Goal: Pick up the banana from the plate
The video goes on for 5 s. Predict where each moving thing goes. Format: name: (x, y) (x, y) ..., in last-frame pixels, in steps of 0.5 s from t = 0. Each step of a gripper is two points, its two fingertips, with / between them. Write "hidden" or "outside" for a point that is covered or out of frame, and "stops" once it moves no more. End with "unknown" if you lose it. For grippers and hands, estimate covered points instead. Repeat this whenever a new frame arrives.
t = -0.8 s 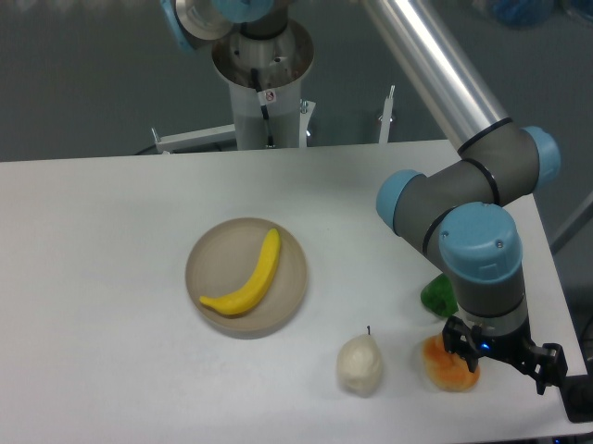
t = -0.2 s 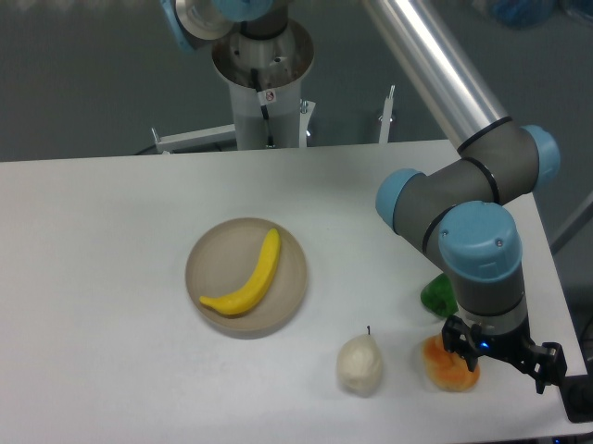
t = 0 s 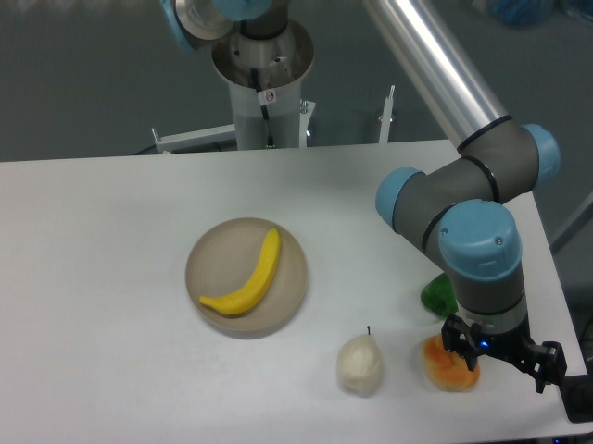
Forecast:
gripper: (540, 387)/(476, 366) (538, 387)/(474, 366) (533, 384)/(470, 363) (513, 356)/(451, 336) (464, 322)/(407, 303) (400, 299)/(347, 279) (345, 276)/(295, 258) (299, 274)/(253, 256) (284, 280)/(242, 261) (282, 283)/(241, 265) (271, 281)/(250, 271)

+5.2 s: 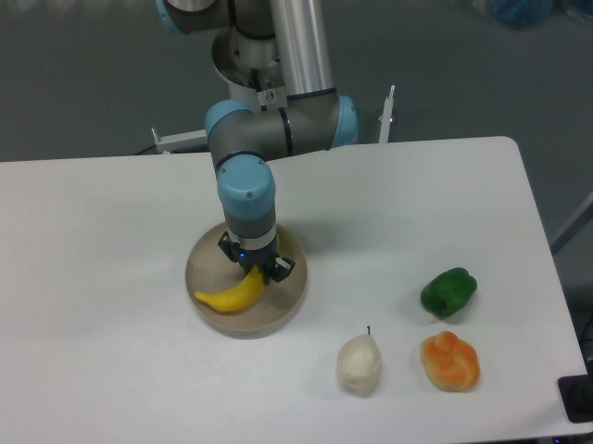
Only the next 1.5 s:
yellow banana: (250, 278) (251, 277) (268, 277) (324, 273)
gripper: (270, 281)/(250, 271) (269, 280)/(253, 273) (283, 279)/(268, 272) (346, 272)/(329, 265)

